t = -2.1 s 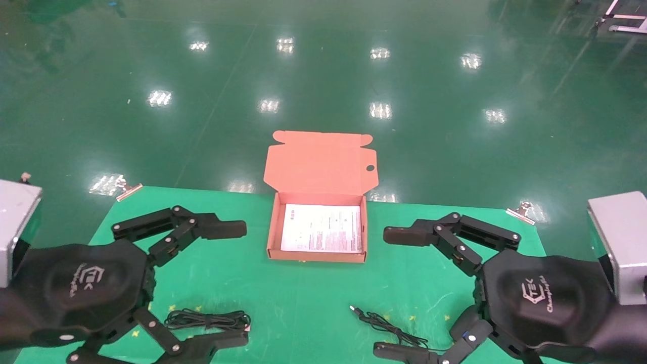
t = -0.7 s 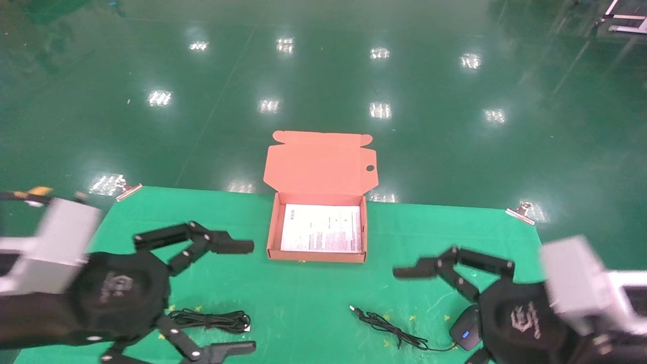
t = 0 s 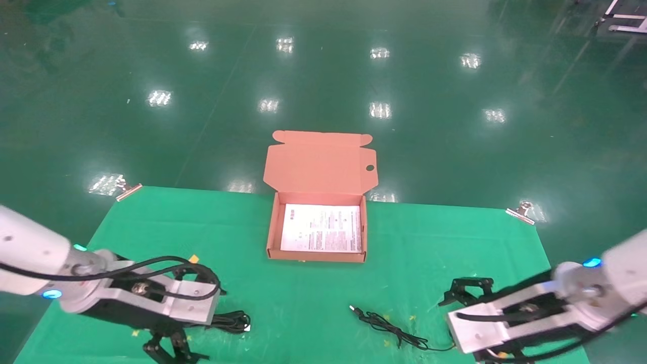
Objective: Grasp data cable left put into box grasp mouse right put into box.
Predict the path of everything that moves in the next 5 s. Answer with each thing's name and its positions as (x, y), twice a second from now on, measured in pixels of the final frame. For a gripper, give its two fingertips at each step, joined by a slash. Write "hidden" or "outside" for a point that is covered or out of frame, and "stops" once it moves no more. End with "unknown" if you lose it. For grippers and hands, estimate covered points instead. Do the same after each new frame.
black coiled data cable: (207, 321) (207, 321) (207, 321) (207, 321) (207, 321) (208, 321) (210, 310) (215, 254) (220, 197) (234, 143) (236, 115)
black wired mouse: (469, 328) (469, 328) (469, 328) (469, 328) (469, 328) (469, 328) (461, 314) (423, 244) (385, 174) (351, 152) (330, 137)
robot's left gripper: (206, 358)/(222, 308) (202, 349)/(209, 306) (209, 347)/(209, 308) (206, 348)/(205, 309) (206, 346)/(205, 311) (207, 341)/(207, 317) (208, 333)/(208, 324) (209, 303)/(209, 298) (211, 220)/(211, 215) (232, 148)/(231, 143) (229, 123)/(228, 117)
robot's right gripper: outside/(436, 322) (432, 354)/(420, 309) (409, 350)/(403, 307) (406, 357)/(401, 316) (406, 356)/(401, 318) (404, 350)/(400, 325) (401, 342)/(400, 332) (411, 300)/(411, 296) (404, 180)/(404, 177) (341, 92)/(341, 88) (308, 68)/(308, 64)

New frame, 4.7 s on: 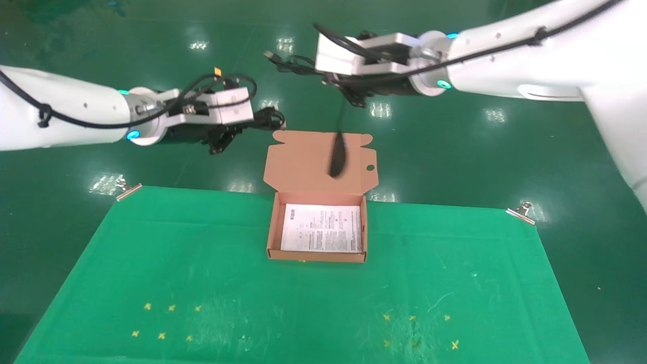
black coiled data cable: (242, 121) (233, 110) (189, 129) (185, 131) (182, 133) (182, 133) (182, 133) (201, 149) (244, 182) (288, 204) (316, 219)
black wired mouse: (338, 157) (325, 124) (315, 158) (304, 187) (293, 216) (307, 240) stops
robot's left gripper: (234, 131)/(233, 125) (218, 126)/(217, 121) (184, 141)/(183, 136) (175, 145)/(173, 140) (175, 145)/(173, 140) (175, 145)/(173, 140) (175, 145)/(173, 140) (186, 152)/(185, 147) (240, 189)/(239, 184) (290, 214)/(290, 210) (312, 224)/(311, 220)
robot's right gripper: (322, 77)/(322, 73) (305, 77)/(306, 73) (300, 113)/(300, 109) (294, 148)/(294, 144) (279, 185)/(279, 181) (294, 200)/(295, 197) (316, 218)/(316, 214) (321, 227)/(322, 223) (345, 216)/(350, 203) (390, 209)/(402, 181) (414, 215)/(429, 179)

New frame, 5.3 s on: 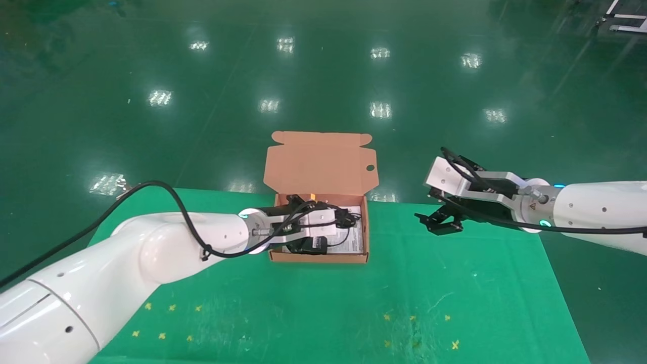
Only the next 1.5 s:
robot's left gripper: (313, 226)/(313, 221) (312, 210)/(311, 199) (308, 192)/(301, 169) (307, 226)/(292, 193)
robot's right gripper: (418, 216)/(432, 179) (415, 199)/(430, 161) (414, 191)/(429, 151) (388, 229)/(405, 190)

